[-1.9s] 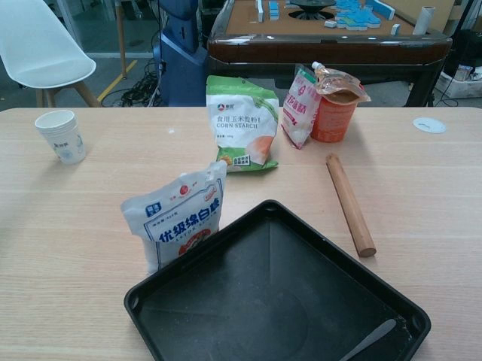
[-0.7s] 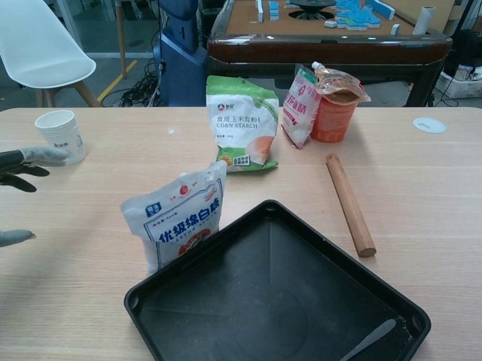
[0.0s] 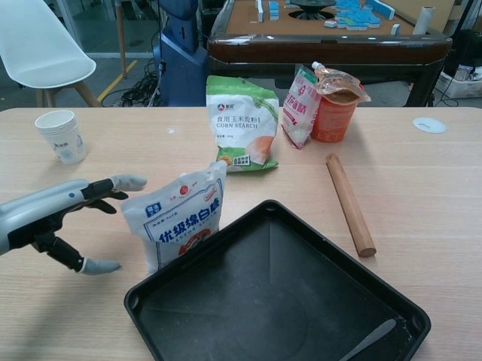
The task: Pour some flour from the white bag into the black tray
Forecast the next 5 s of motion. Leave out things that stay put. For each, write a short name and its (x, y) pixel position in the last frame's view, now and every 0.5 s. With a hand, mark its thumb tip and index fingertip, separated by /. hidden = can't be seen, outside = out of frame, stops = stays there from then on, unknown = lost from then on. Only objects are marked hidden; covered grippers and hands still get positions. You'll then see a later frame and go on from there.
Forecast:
white bag with blue print: (180, 217) (180, 217) (180, 217) (182, 214) (191, 191) (209, 156) (218, 181) (226, 209) (218, 229) (207, 230) (209, 212)
five-fingered robot hand: (118, 265)/(145, 182) (157, 261)/(176, 183) (178, 257)/(194, 185) (187, 252)/(199, 185) (189, 224)/(198, 166) (194, 185)/(206, 134) (197, 194)/(222, 150) (201, 204)/(234, 170) (196, 210)/(230, 186) (189, 211)/(217, 189) (189, 210)/(211, 180)

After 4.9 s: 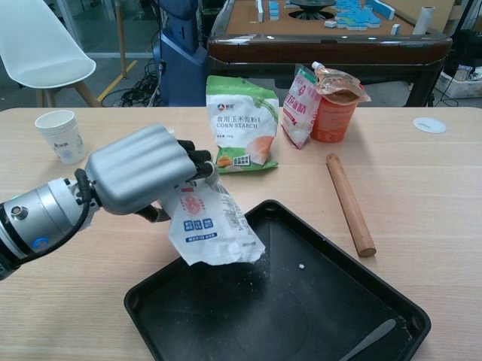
white bag with blue print: (211, 219) (200, 187) (204, 180) (197, 175) (188, 181) (189, 196) (203, 201) (209, 207) stops
black tray: (275, 307) (275, 307) (275, 307) (275, 307) (275, 307) (277, 309) (283, 314) (288, 318) stops
translucent plastic knife: (367, 341) (367, 341) (367, 341) (367, 341) (367, 341) (370, 344) (380, 350) (386, 355) stops
five-fingered robot hand: (190, 211)/(214, 184) (184, 203)/(200, 165) (185, 202)/(189, 161) (180, 202)/(182, 163) (178, 201)/(181, 163) (181, 204)/(190, 161) (190, 208)/(205, 161) (193, 201)/(214, 154) (179, 171)/(203, 120) (113, 115)/(135, 63) outside

